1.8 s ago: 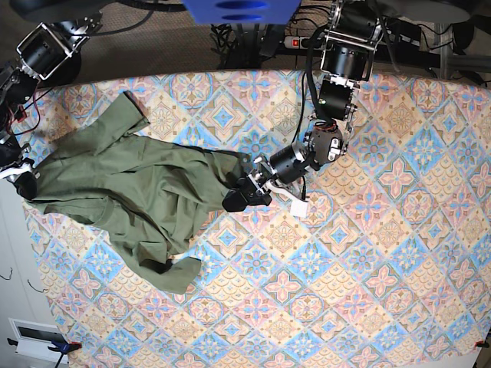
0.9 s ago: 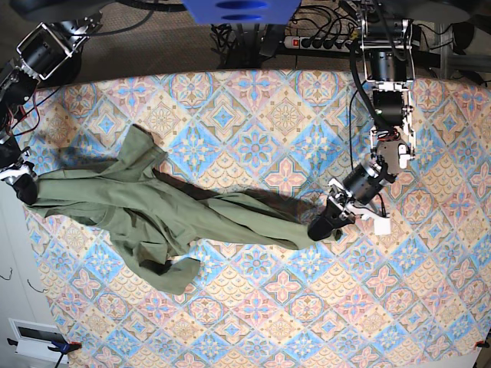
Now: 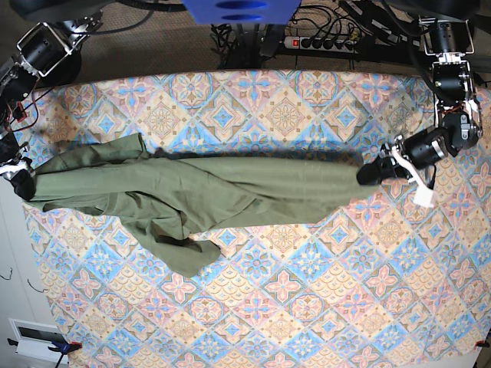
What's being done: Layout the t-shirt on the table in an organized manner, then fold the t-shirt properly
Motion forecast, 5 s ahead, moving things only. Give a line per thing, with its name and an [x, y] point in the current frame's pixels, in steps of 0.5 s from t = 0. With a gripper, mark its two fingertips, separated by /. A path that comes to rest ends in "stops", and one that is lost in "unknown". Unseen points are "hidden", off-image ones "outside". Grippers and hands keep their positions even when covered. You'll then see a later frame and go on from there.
green t-shirt: [190, 195] [206, 178] [207, 175] [207, 175] [207, 175] [207, 175] [207, 175] [207, 175] [207, 175] [207, 172] [208, 168]
robot's left gripper: [358, 170]/[357, 170] [349, 118]/[344, 116] [369, 150]/[349, 149] [338, 165]/[316, 166] [330, 154]/[330, 154] [344, 163]/[343, 163] [351, 163]/[343, 163] [346, 161]/[331, 161] [359, 163]/[343, 163] [327, 161]/[321, 161] [350, 153]/[349, 153]

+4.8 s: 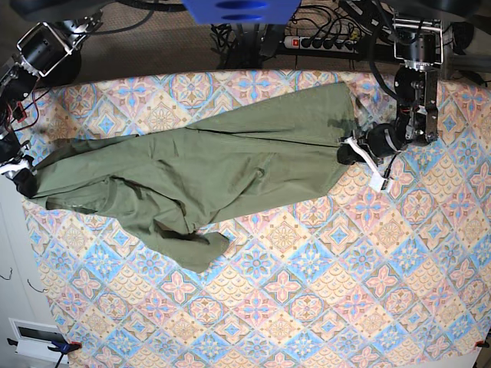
green t-shirt: [207, 169] [209, 166] [209, 166] [209, 166] [209, 168] [208, 185] [224, 228] [229, 297] [193, 337] [198, 257] [213, 211]
robot's left gripper: [340, 153]/[339, 153] [353, 148]/[348, 147] [359, 142]/[340, 138] [354, 125]/[339, 119] [352, 129]/[351, 129] [367, 194]/[366, 194] [387, 296]/[386, 296] outside outside [415, 279]/[414, 279] [420, 185]/[419, 184]
robot's right gripper: [37, 189]/[37, 189] [37, 189]/[37, 188] [37, 188]/[37, 188] [37, 188]/[37, 188] [41, 188]/[40, 187] [42, 186]/[42, 186] [36, 211]/[35, 211] [35, 301]/[34, 300] outside [31, 252]/[30, 251] [49, 176]/[48, 176]

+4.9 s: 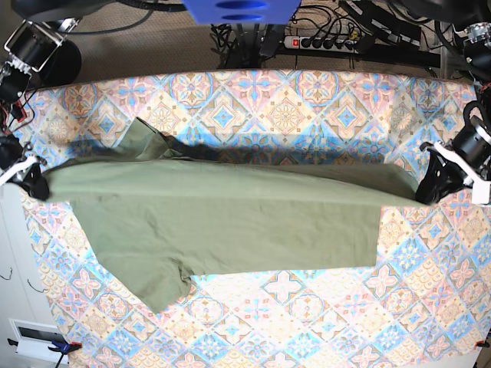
green t-shirt: [213, 215] [211, 195] [207, 175] [205, 170] stops
robot's left gripper: [416, 197]/[415, 196] [413, 142]/[412, 142] [410, 118]/[409, 118] [402, 113]/[402, 113] [405, 98]/[404, 98] [385, 115]/[384, 114] [366, 136]/[365, 135] [352, 131]/[347, 129] [356, 134]/[343, 129] stops
robot's right gripper: [51, 193]/[50, 193] [51, 130]/[50, 130] [45, 100]/[44, 100] [38, 100]/[38, 99] [51, 80]/[51, 80] [46, 112]/[45, 112] [49, 116]/[49, 116] [58, 119]/[55, 117] [44, 103]/[34, 100] [66, 90]/[55, 89] [78, 85]/[67, 83]

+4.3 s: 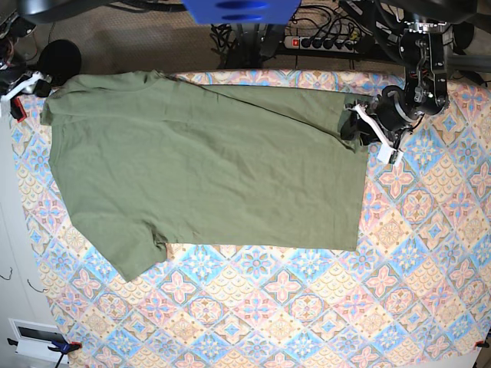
robot's right gripper: [50, 87]/[40, 84] [79, 86]/[68, 84] [88, 84]/[76, 83] [94, 75]/[83, 75] [63, 95]/[62, 95] [61, 105]/[59, 105] [63, 143]/[61, 143] [94, 162]/[93, 161] [83, 139]/[73, 136] [108, 101]/[97, 102] [142, 95]/[130, 99]

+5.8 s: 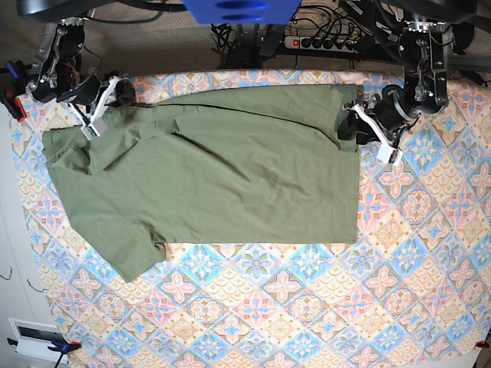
robot's left gripper: [352, 135]/[339, 130] [352, 135]/[339, 131] [352, 135]/[339, 131] [360, 138]/[349, 135] [356, 134]/[344, 129] [314, 119]/[303, 111] [320, 113]/[309, 105] [337, 119]/[329, 114] [366, 125]/[366, 125] [389, 129]/[389, 129] [394, 136]/[394, 135]
robot's right gripper: [131, 88]/[124, 91] [96, 104]/[93, 104] [110, 148]/[108, 148] [131, 176]/[125, 177] [114, 182]/[104, 182] [90, 163]/[78, 163] [83, 160]/[72, 159] [75, 144]/[64, 143] [80, 138]/[78, 137] [81, 124]/[79, 124] [58, 109]/[56, 109]

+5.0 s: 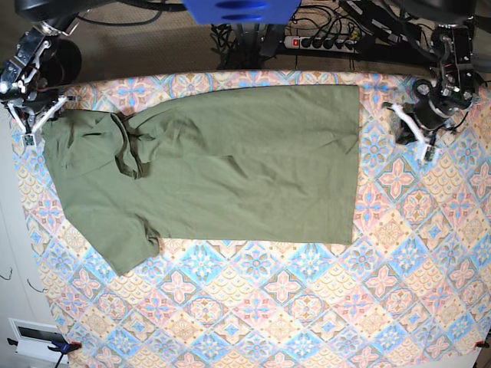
robot's left gripper: [394, 136]/[394, 135] [318, 128]/[318, 128] [307, 127]/[307, 127] [334, 144]/[334, 144] [348, 136]/[348, 136] [369, 167]/[369, 167] [379, 221]/[372, 221] [350, 232]/[335, 236] [347, 230]/[331, 233] [363, 225]/[349, 232] [334, 225]/[322, 229]
robot's right gripper: [58, 109]/[56, 109] [59, 114]/[56, 115] [100, 134]/[98, 135] [90, 126]/[88, 127] [75, 117]/[73, 118] [50, 150]/[48, 150] [65, 186]/[62, 186] [69, 187]/[63, 188] stops

